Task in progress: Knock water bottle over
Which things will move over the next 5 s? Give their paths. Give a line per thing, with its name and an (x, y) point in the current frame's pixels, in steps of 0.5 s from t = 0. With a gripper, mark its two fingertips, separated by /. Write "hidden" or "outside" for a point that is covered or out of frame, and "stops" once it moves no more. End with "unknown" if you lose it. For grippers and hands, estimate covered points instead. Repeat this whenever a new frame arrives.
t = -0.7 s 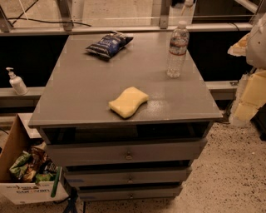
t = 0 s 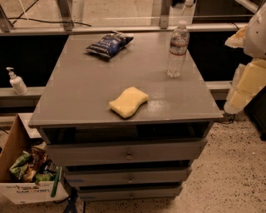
clear plastic water bottle: (177, 51) (177, 51) (177, 51) (177, 51) (177, 51) (177, 51) (177, 51) (165, 58) (152, 66) (142, 69) (139, 65)
robot gripper: (229, 110)/(227, 43) (219, 90)/(222, 33) (210, 79)/(219, 32) (202, 71)/(216, 34) (193, 66)/(210, 33) (184, 62)/(201, 32) (176, 57)/(192, 30) (169, 65)/(182, 35) (163, 72)/(172, 39) (160, 77)/(166, 42) (166, 78)/(172, 43)

